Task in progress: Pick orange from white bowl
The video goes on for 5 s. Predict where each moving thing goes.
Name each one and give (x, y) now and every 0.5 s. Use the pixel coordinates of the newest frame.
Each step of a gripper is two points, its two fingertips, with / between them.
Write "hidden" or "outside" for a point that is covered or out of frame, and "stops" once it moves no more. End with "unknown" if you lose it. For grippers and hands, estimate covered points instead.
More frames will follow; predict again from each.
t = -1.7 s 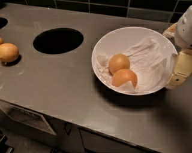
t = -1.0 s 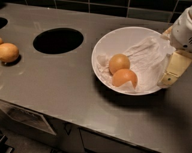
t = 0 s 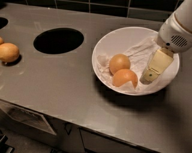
robot gripper with yellow fingers: (144, 82)/(155, 40) (131, 79)/(146, 39) (126, 79)/(142, 39) (122, 82)/(140, 43) (119, 84)/(139, 45) (117, 84)/(138, 46) (116, 84)/(138, 46) (115, 84)/(139, 48) (111, 83)/(136, 50) (108, 84)/(135, 53) (108, 84)/(133, 56)

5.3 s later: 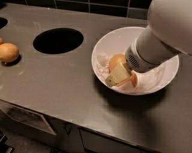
robot gripper with yellow fingers: (108, 85)/(133, 57) (110, 85)/(132, 60) (112, 85)/(132, 62) (116, 84)/(131, 67) (117, 85)/(131, 69) (116, 86)/(131, 70) (116, 87)/(131, 71) (115, 87)/(131, 71) (115, 87)/(131, 71) (115, 87)/(131, 72) (117, 88)/(133, 72)

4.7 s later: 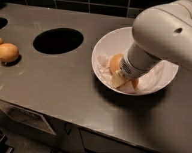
orange: (126, 80) (128, 81) (128, 81) (128, 81) (128, 81) (128, 81) (128, 79) (129, 77) (129, 75) (128, 68) (126, 59)
robot gripper with yellow fingers: (116, 87)/(131, 72) (118, 88)/(133, 72) (119, 89)/(134, 72) (119, 89)/(135, 72) (119, 90)/(135, 72) (117, 89)/(134, 72) (116, 87)/(135, 69) (116, 85)/(135, 67) (115, 83)/(135, 65) (113, 78)/(135, 58) (110, 71)/(134, 49)

